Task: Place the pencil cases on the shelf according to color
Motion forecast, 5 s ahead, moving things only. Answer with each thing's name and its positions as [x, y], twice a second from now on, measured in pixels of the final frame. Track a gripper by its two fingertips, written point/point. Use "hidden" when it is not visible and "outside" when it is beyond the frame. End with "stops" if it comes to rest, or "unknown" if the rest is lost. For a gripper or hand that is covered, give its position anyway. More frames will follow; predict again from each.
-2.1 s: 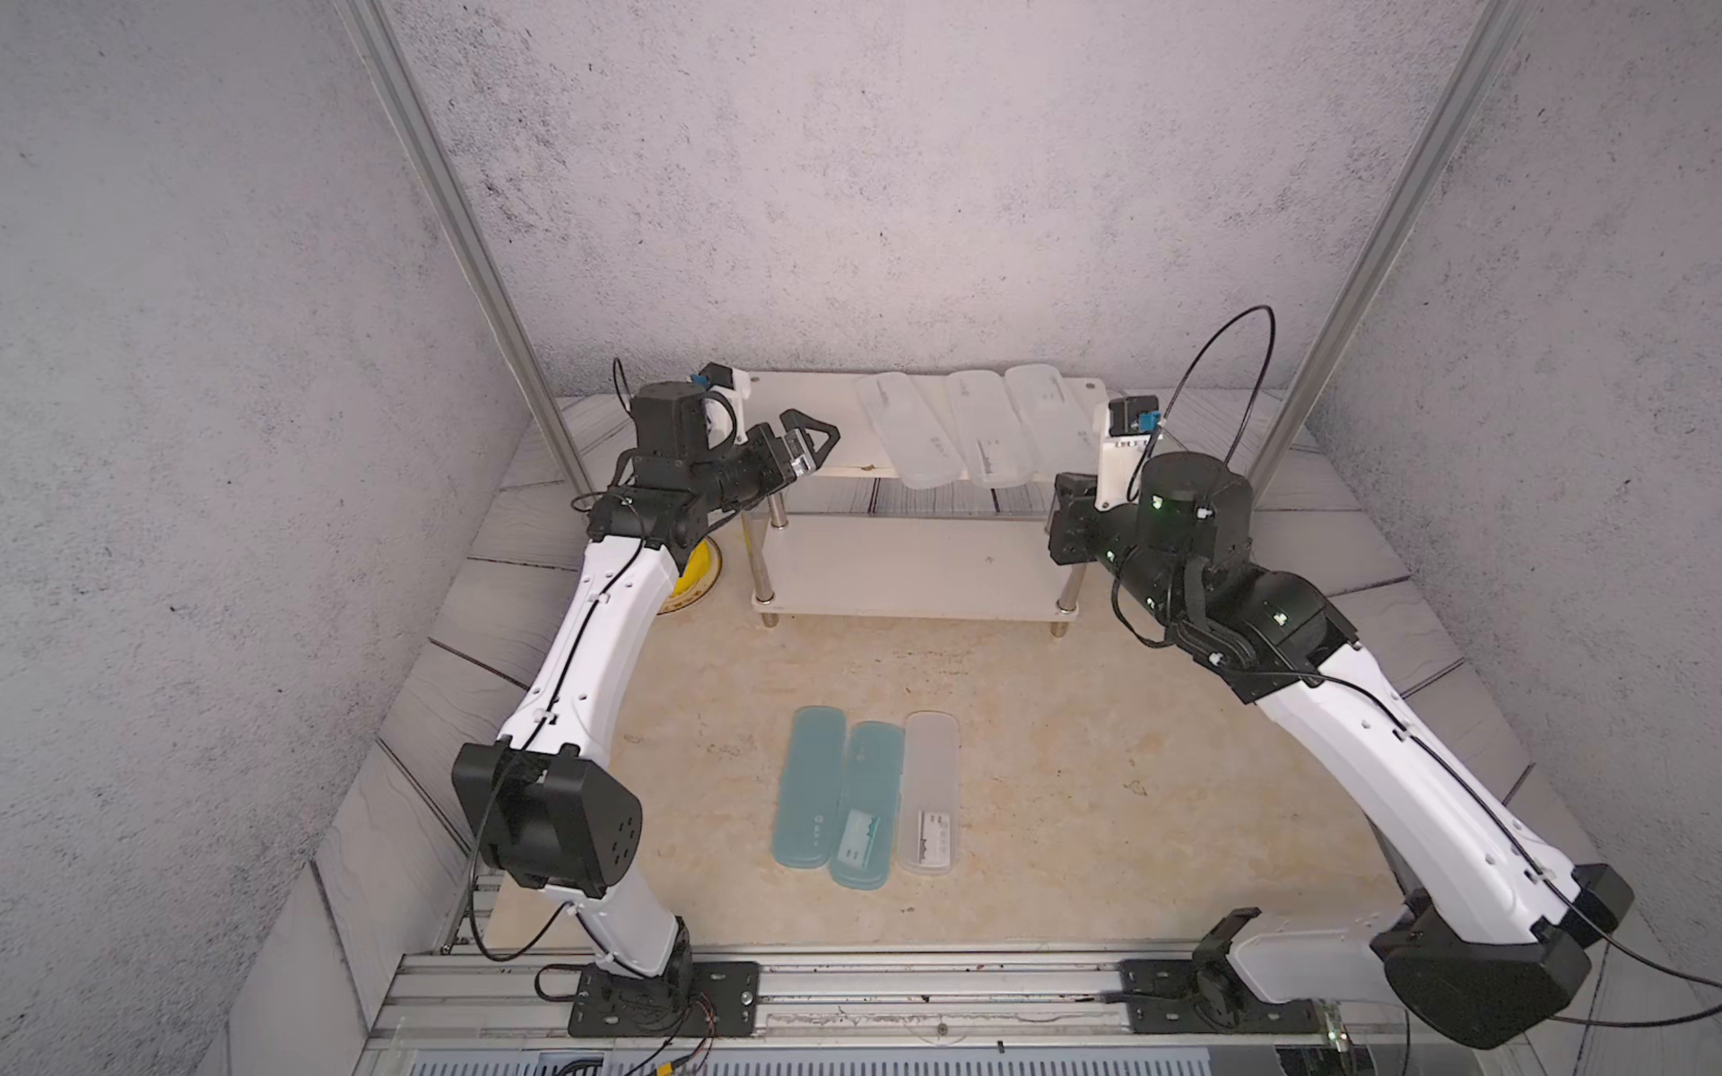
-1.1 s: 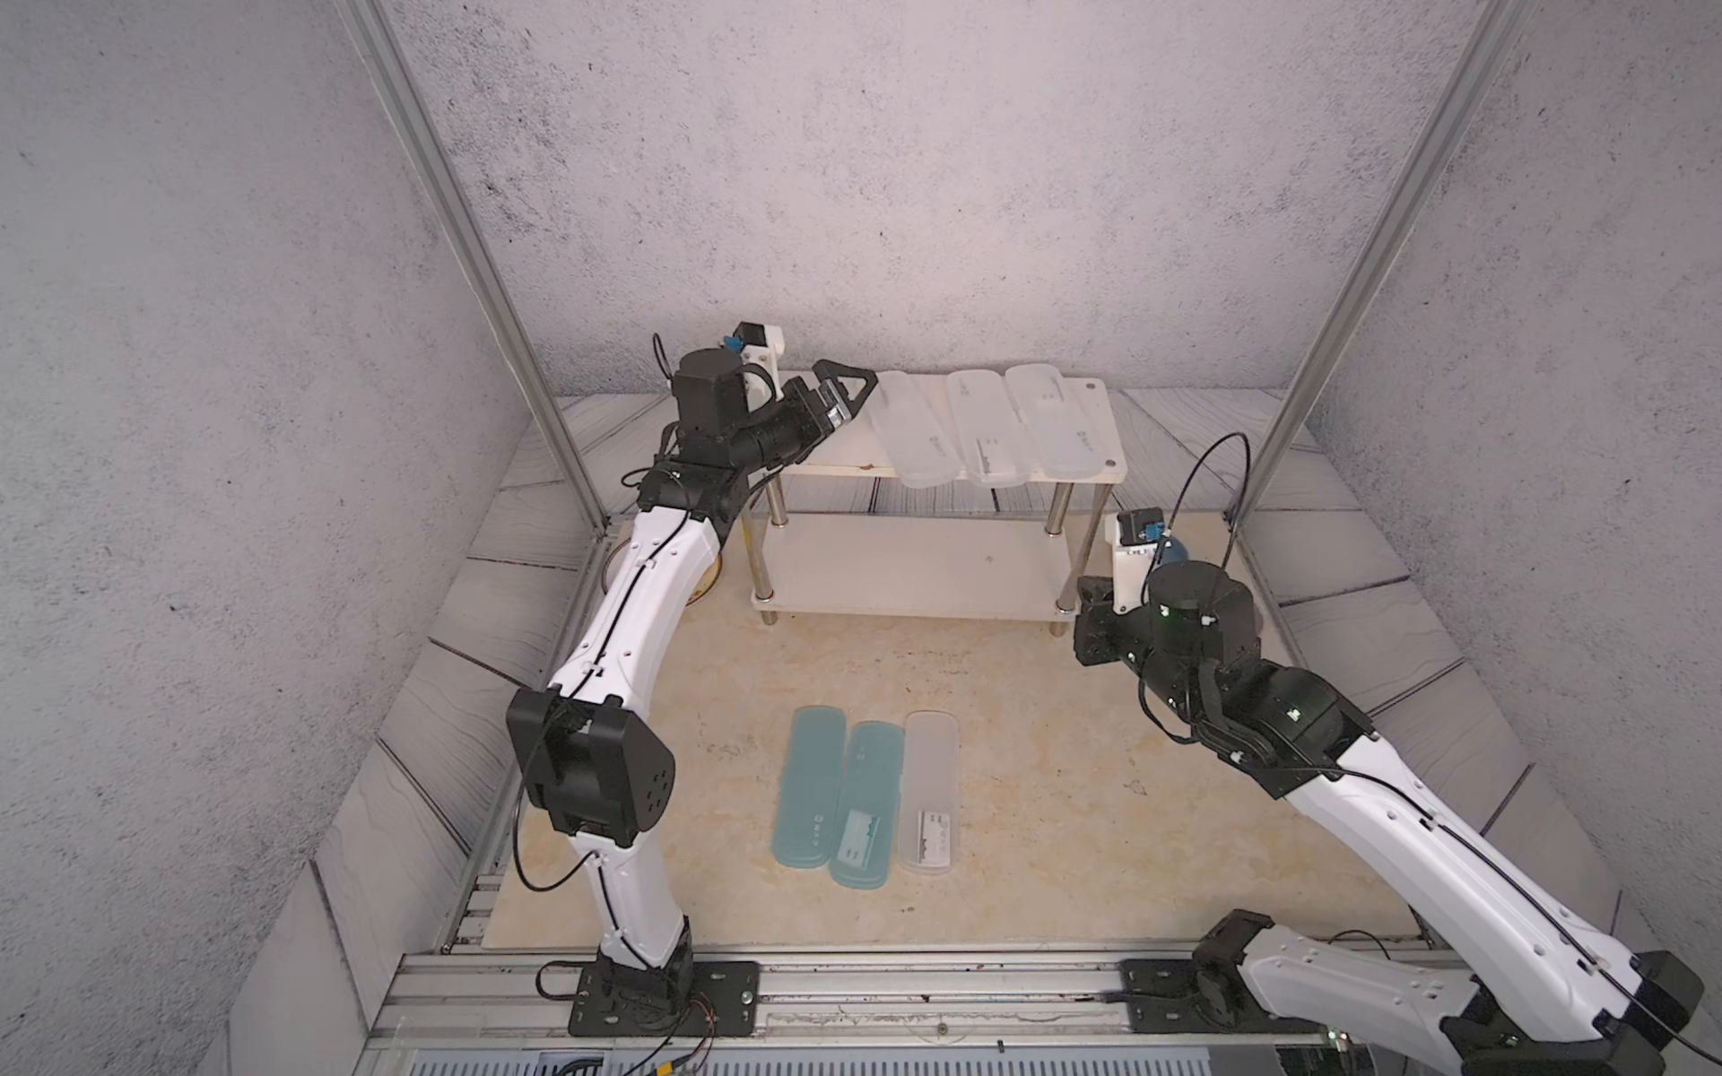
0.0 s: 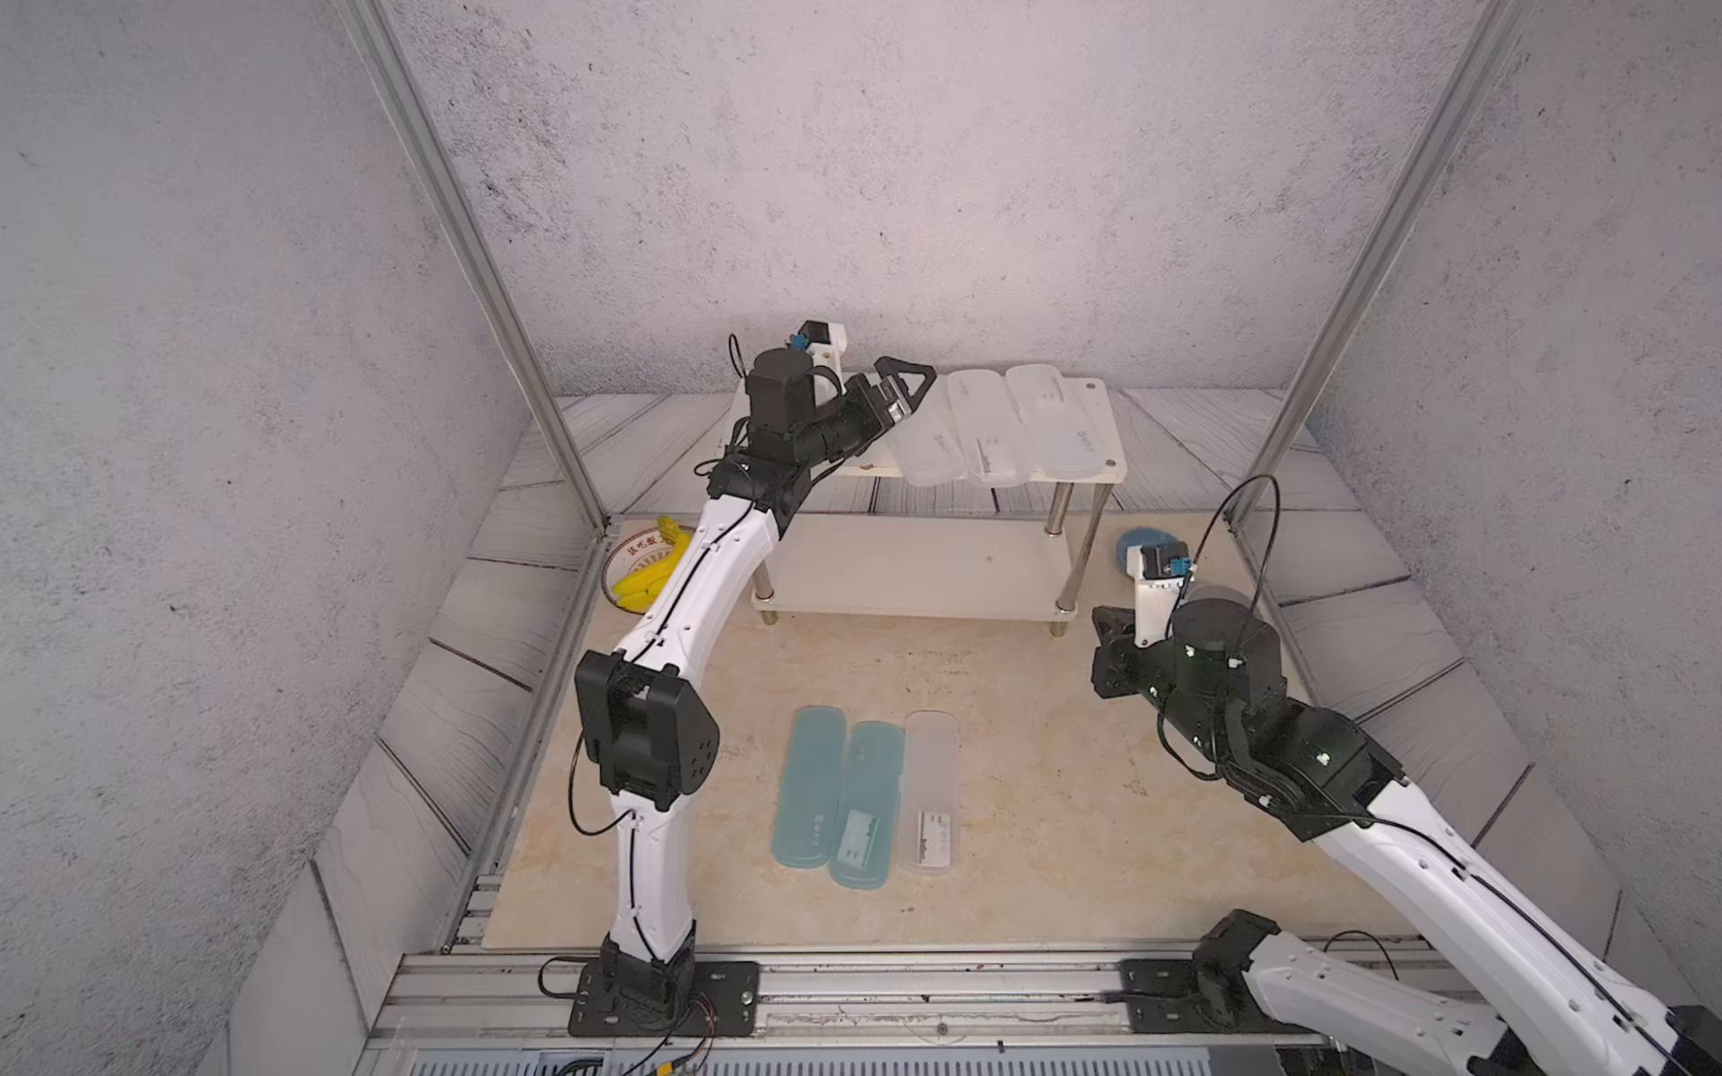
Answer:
robot's left gripper: [895, 406]/[934, 372] [862, 385]/[911, 356] [855, 397]/[906, 370] [878, 379]/[918, 347] [914, 382]/[952, 349] [879, 384]/[922, 353] [710, 430]/[765, 406] [713, 556]/[767, 534] [731, 529]/[780, 514] [740, 512]/[768, 504] [743, 519]/[762, 514]
robot's right gripper: [1093, 612]/[1099, 612] [1089, 620]/[1094, 619] [1079, 633]/[1084, 633] [1078, 639]/[1083, 638] [1077, 641]/[1082, 640] [1069, 637]/[1084, 636] [1037, 643]/[1063, 639] [1024, 642]/[1050, 639] [1028, 651]/[1052, 648] stops

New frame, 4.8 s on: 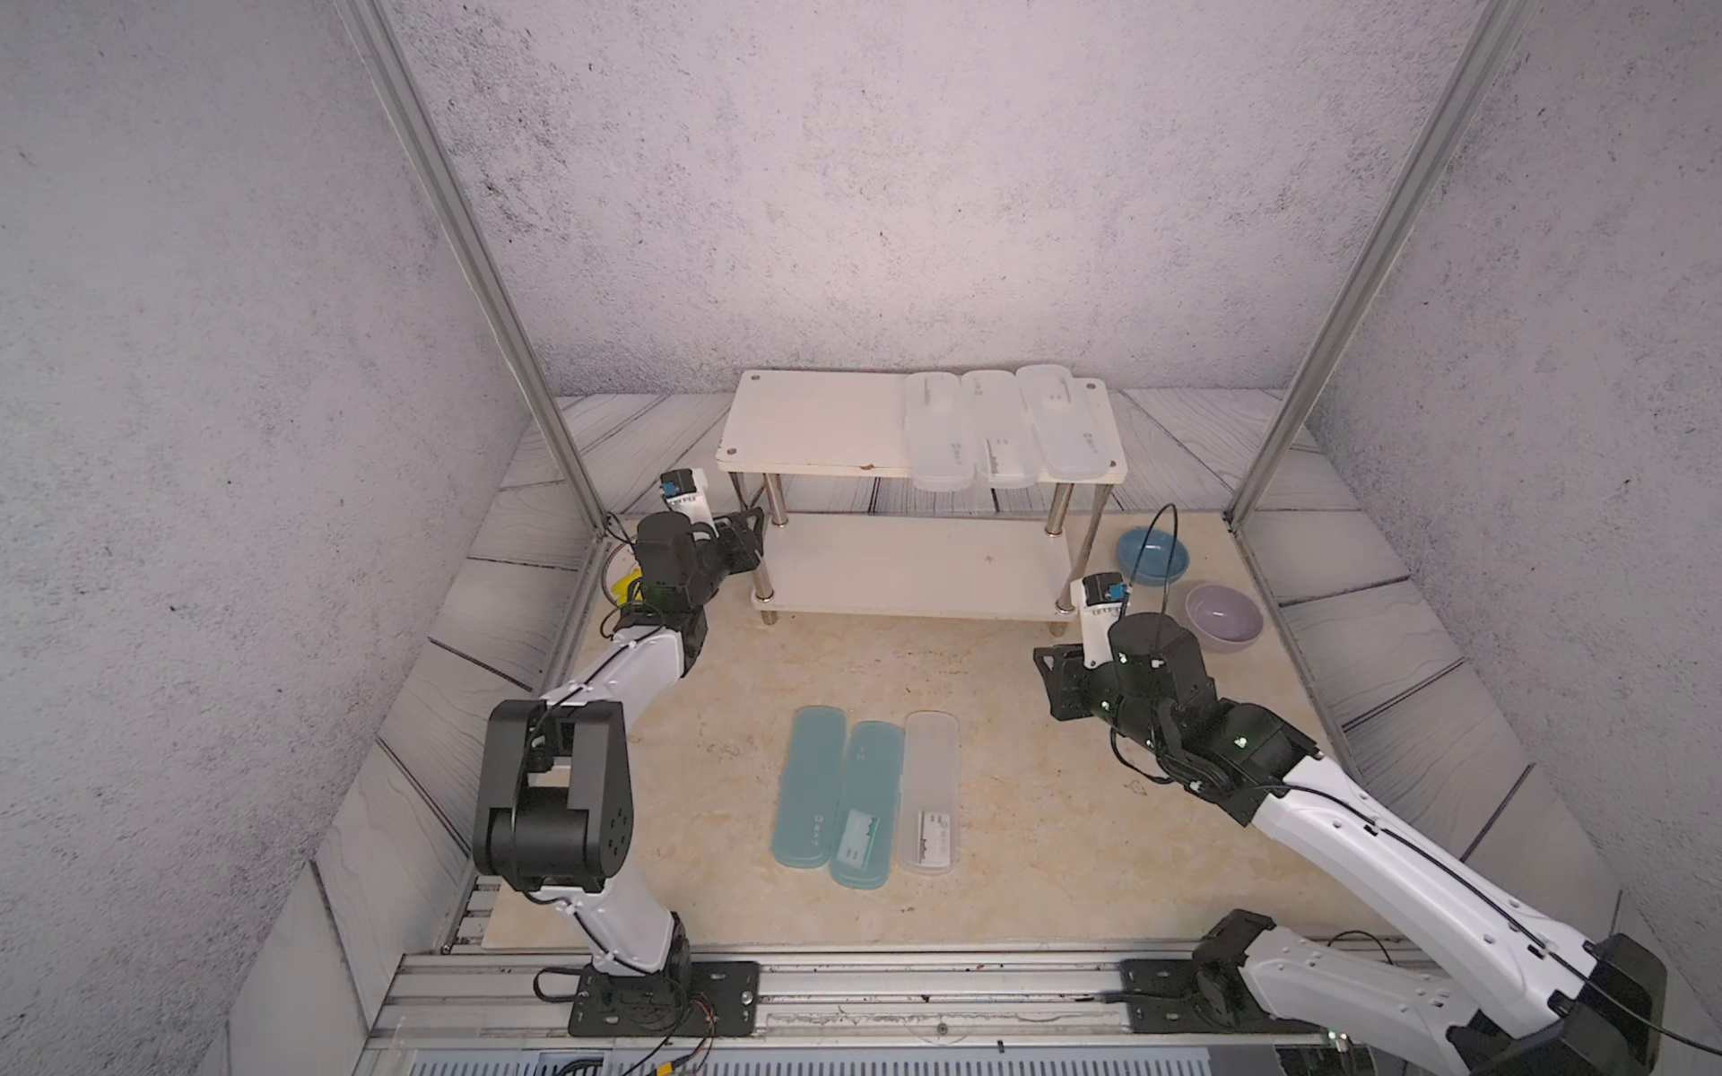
robot's left gripper: [740, 516]/[762, 511] [743, 520]/[761, 516] [739, 500]/[777, 493] [746, 492]/[768, 488] [746, 509]/[773, 504] [735, 522]/[785, 516] [705, 560]/[769, 552] [695, 595]/[762, 586] [703, 602]/[768, 593] stops
robot's right gripper: [1035, 653]/[1054, 651] [1035, 653]/[1054, 651] [1036, 655]/[1055, 653] [1037, 657]/[1055, 655] [1034, 659]/[1058, 656] [1013, 674]/[1063, 669] [963, 734]/[1012, 727] [904, 794]/[953, 780] [907, 816]/[956, 799] [966, 823]/[1021, 810] [910, 823]/[972, 804]

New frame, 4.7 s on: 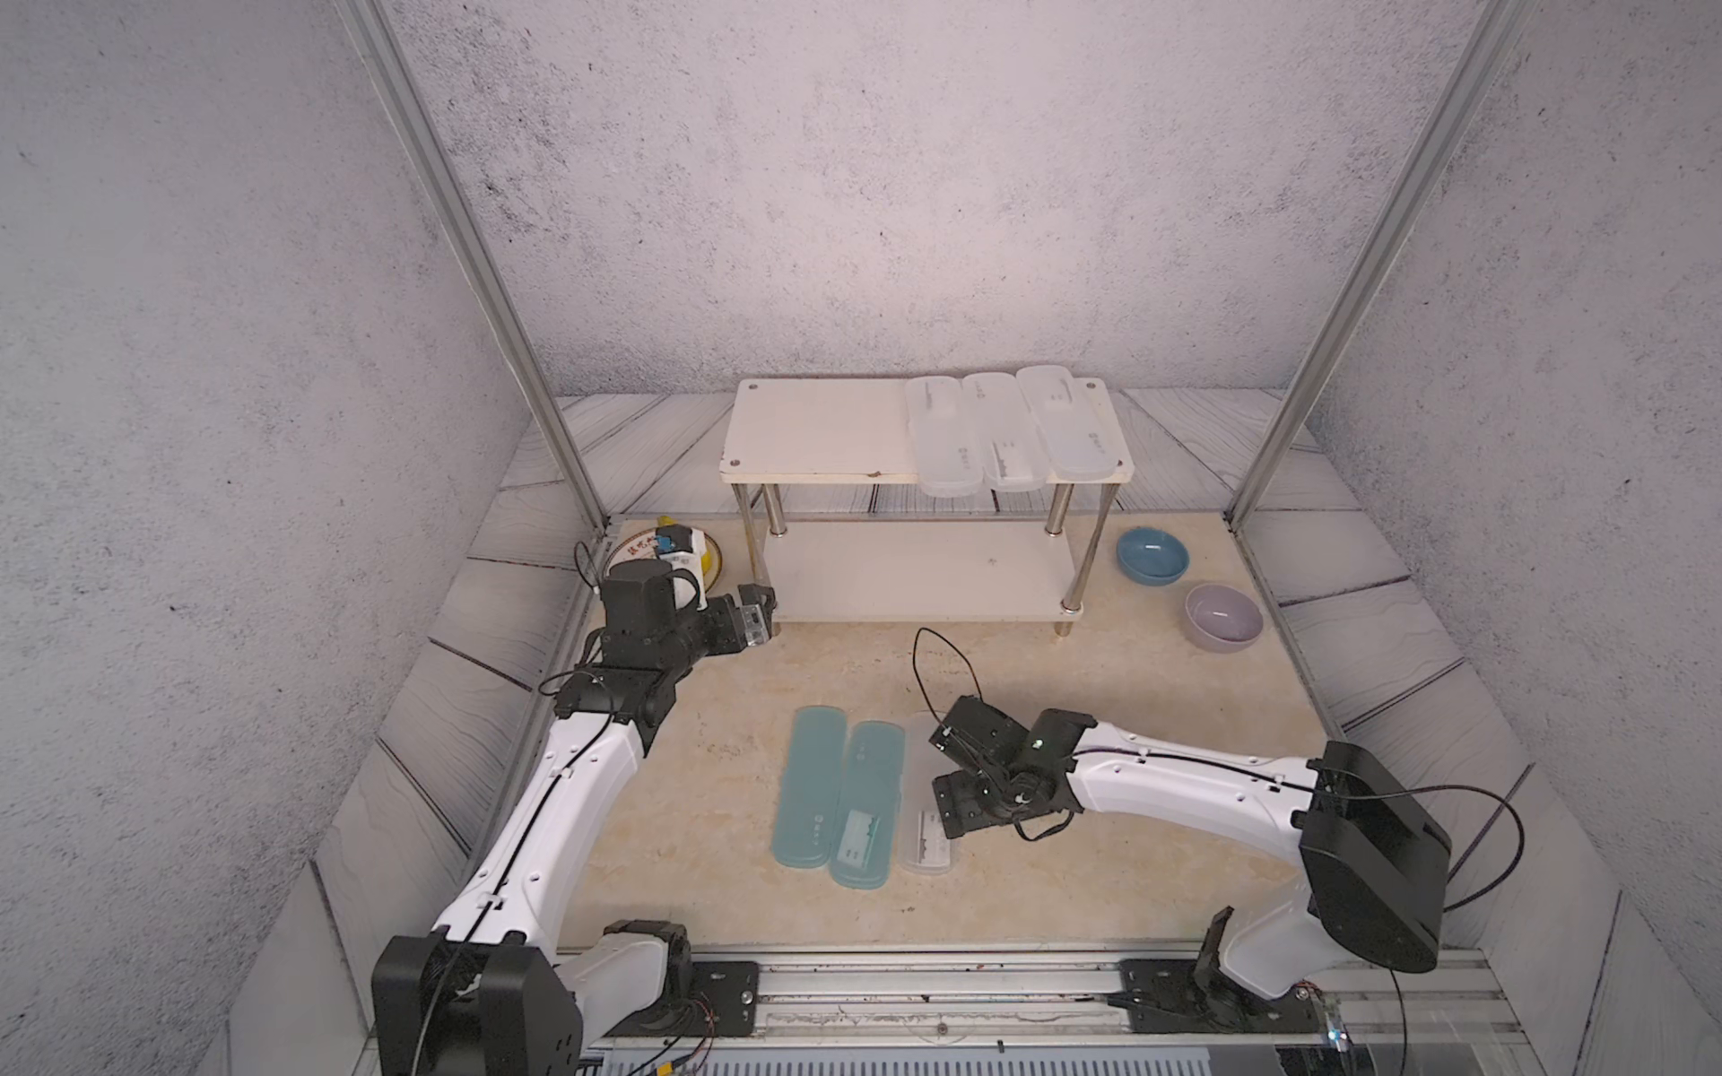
clear rectangular pencil case with label: [928, 788] [935, 788] [941, 788] [955, 788] [953, 790] [952, 791] [948, 720] [913, 547] [896, 434] [867, 373] [863, 362]
robot's left gripper: [708, 603]/[772, 594] [708, 603]/[772, 594] [708, 603]/[772, 594] [709, 604]/[773, 595] [708, 604]/[772, 595] [708, 605]/[772, 596] [708, 604]/[772, 595] [708, 560]/[771, 549] [711, 560]/[775, 550] [716, 572]/[778, 563] [717, 572]/[779, 563]
robot's right gripper: [945, 815]/[1007, 801] [898, 824]/[960, 803] [902, 839]/[965, 815] [947, 853]/[1012, 830] [943, 861]/[1007, 836] [947, 862]/[1003, 840] [945, 802]/[998, 781] [904, 644]/[963, 625] [855, 483]/[910, 475] [830, 449]/[884, 442] [833, 446]/[888, 440]

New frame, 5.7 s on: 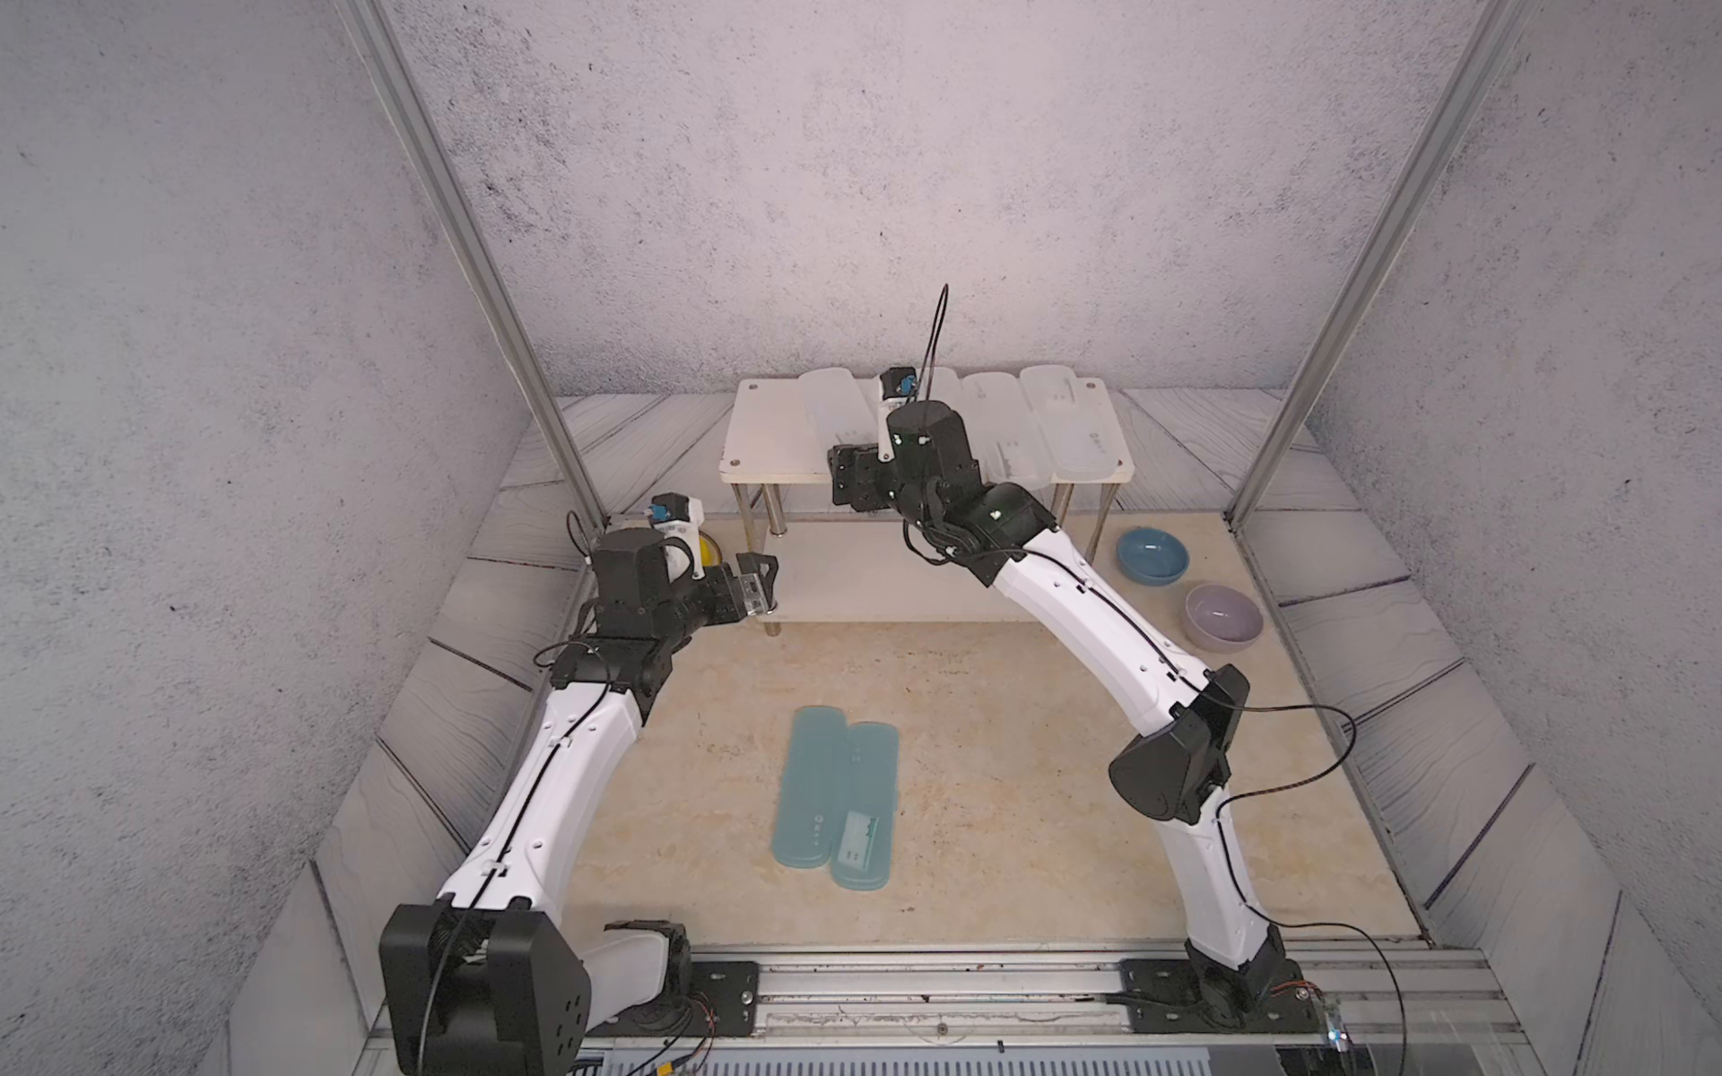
robot's left gripper: [713, 572]/[774, 562] [711, 572]/[772, 562] [700, 563]/[763, 551] [710, 437]/[763, 412] [772, 411]/[817, 388] [806, 429]/[854, 408] [843, 419]/[890, 400] [836, 437]/[889, 424] [726, 523]/[784, 506] [721, 637]/[776, 612] [711, 636]/[767, 611]
robot's right gripper: [828, 454]/[890, 449] [820, 440]/[889, 437] [888, 386]/[946, 381] [1059, 489]/[1087, 488] [1053, 615]/[1078, 613] [1051, 639]/[1076, 637] [1056, 652]/[1081, 650] [1039, 659]/[1081, 657] [958, 716]/[1016, 711] [861, 794]/[918, 779] [854, 807]/[908, 789]

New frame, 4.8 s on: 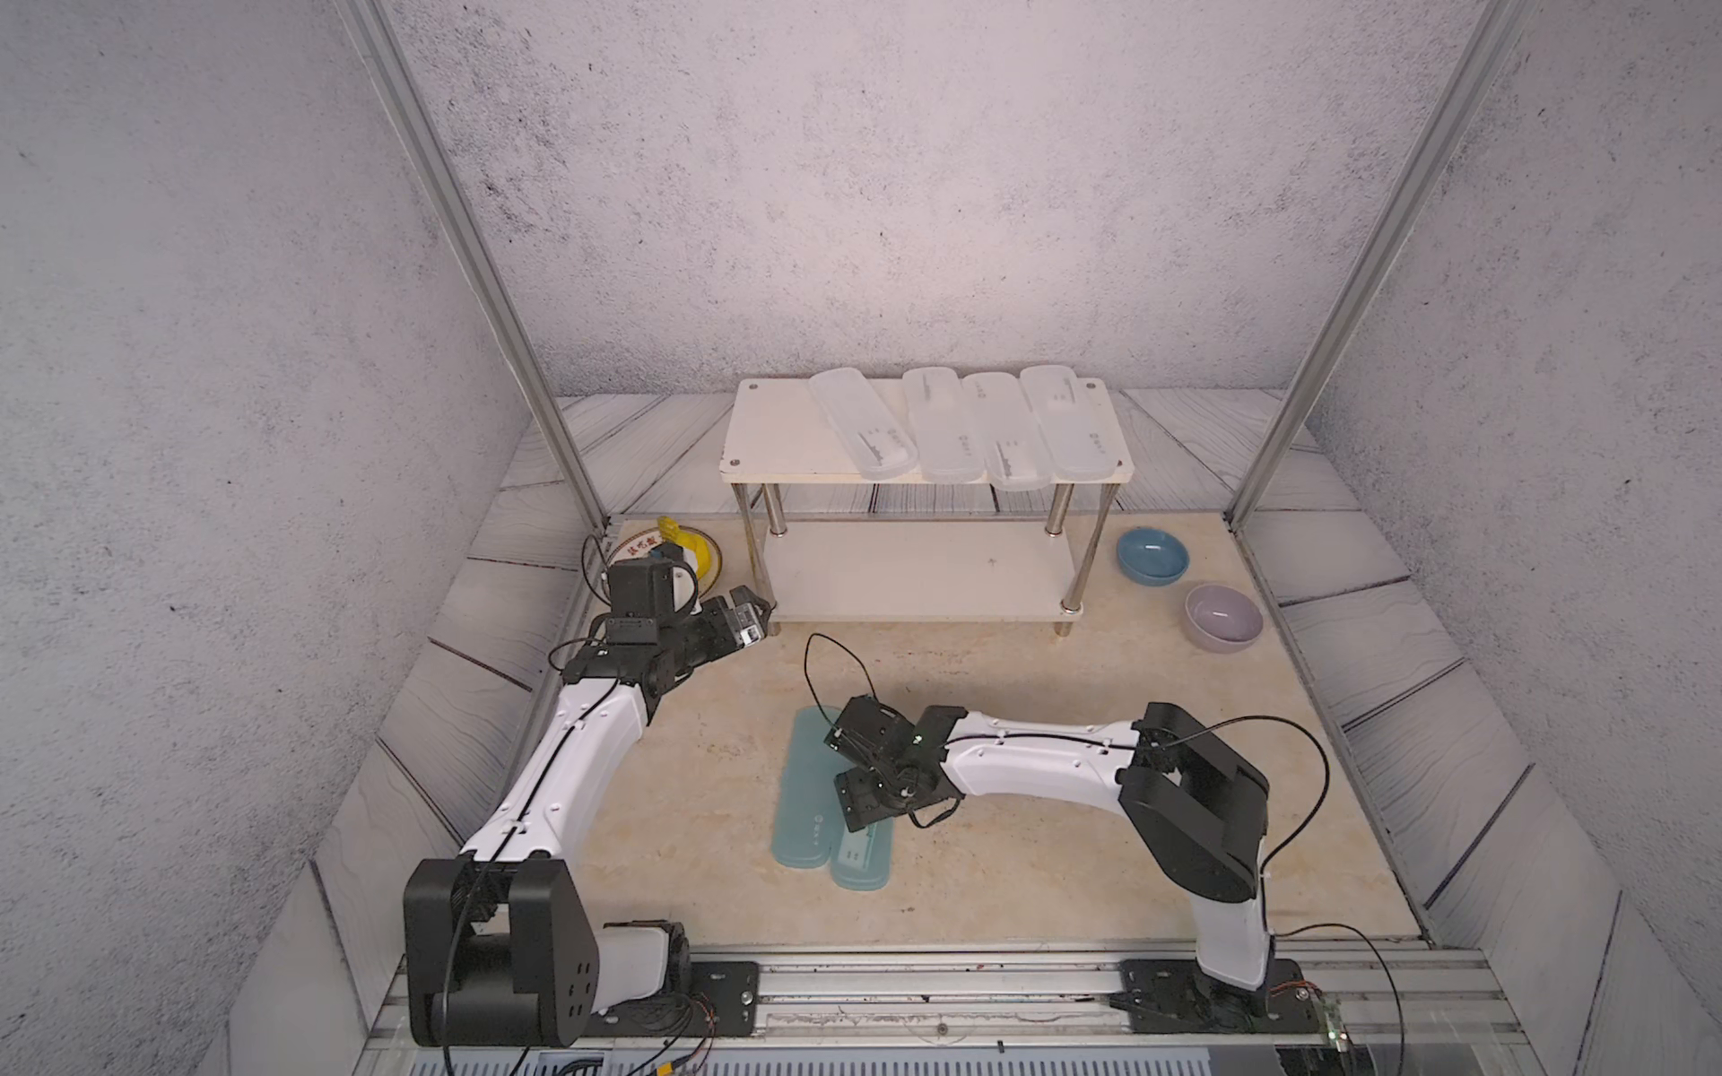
teal pencil case with label: [866, 804] [866, 804] [866, 804] [864, 804] [864, 804] [864, 804] [864, 804] [877, 804] [895, 799] [909, 794] [909, 794]
robot's right gripper: [848, 809]/[903, 791] [903, 795]/[958, 782] [883, 801]/[937, 781] [822, 843]/[874, 811] [846, 852]/[899, 816] [849, 850]/[912, 812] [829, 858]/[891, 818] [843, 862]/[905, 820] [928, 860]/[994, 826] [933, 869]/[996, 834] [923, 864]/[979, 827]

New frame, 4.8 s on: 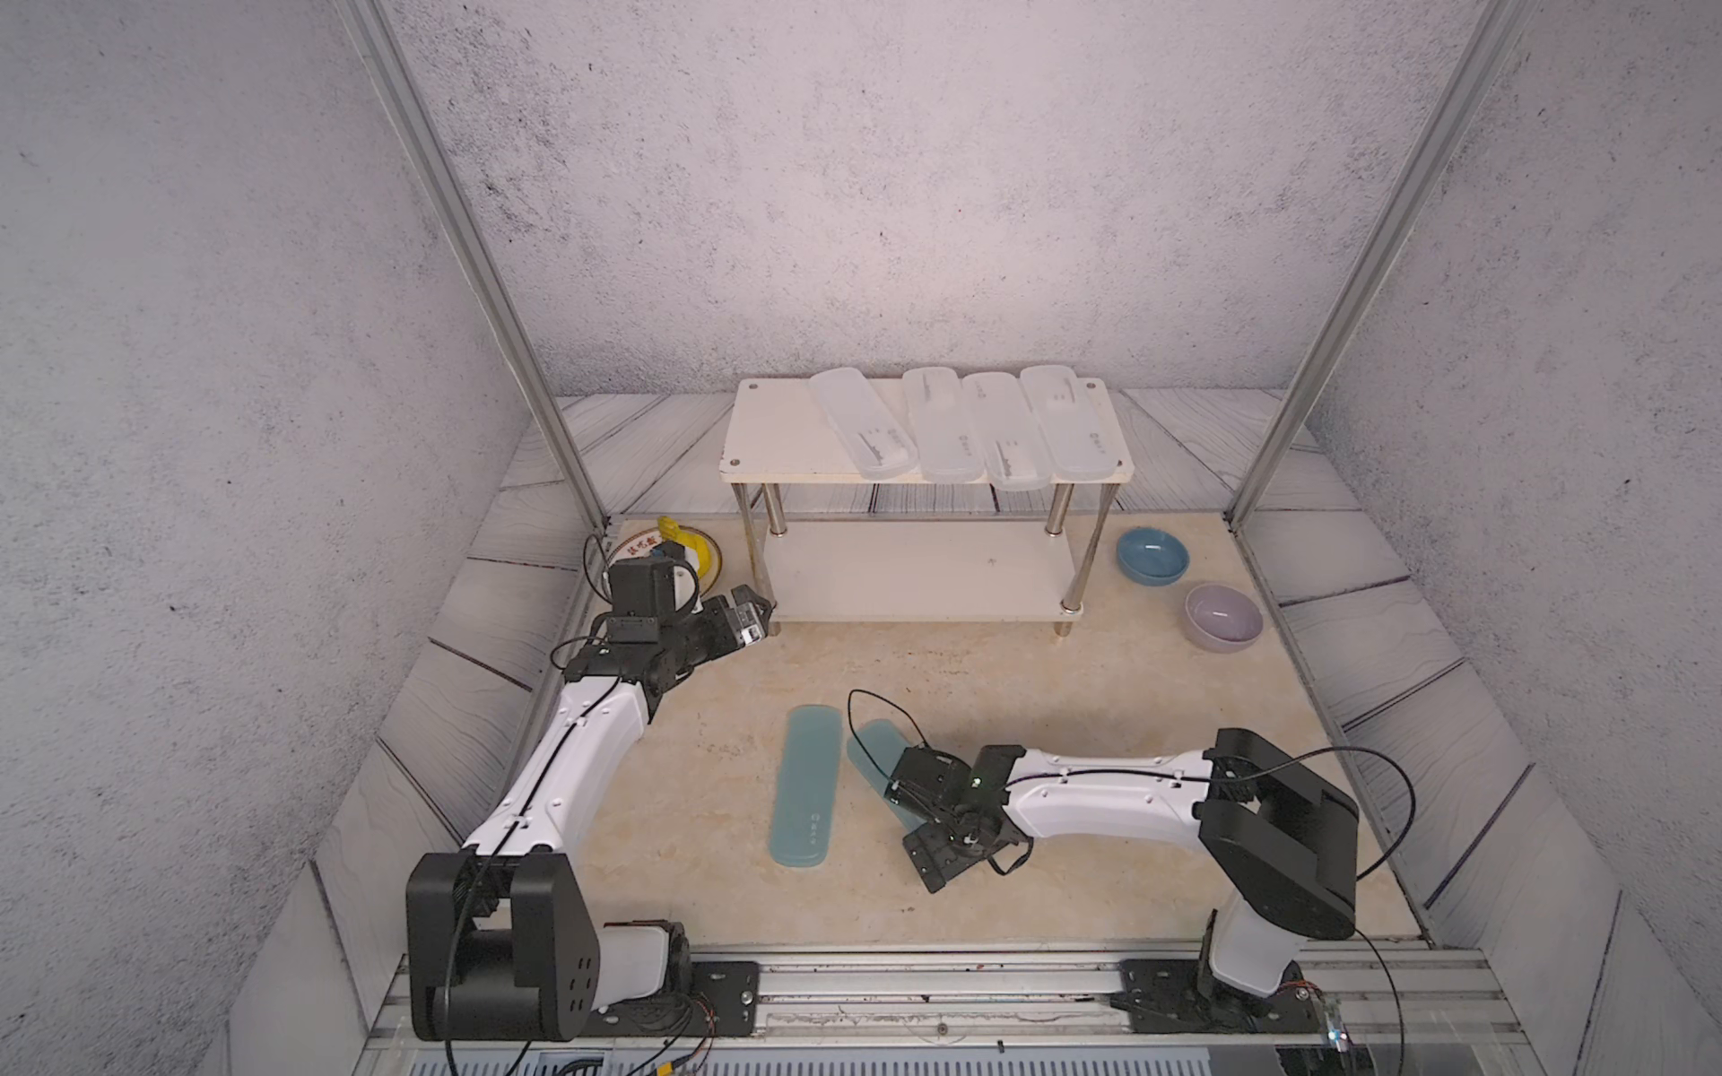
teal pencil case with label: [909, 794] [909, 794] [925, 776] [953, 730] [980, 654] [983, 615] [976, 601] stops
robot's right gripper: [927, 867]/[986, 829] [924, 864]/[979, 828] [936, 861]/[983, 831] [951, 809]/[1003, 788] [980, 725]/[1034, 724] [960, 676]/[1010, 676] [960, 657]/[1009, 656] [955, 644]/[1016, 643] [967, 663]/[1027, 661] [980, 694]/[1026, 688] [1011, 724]/[1012, 724]

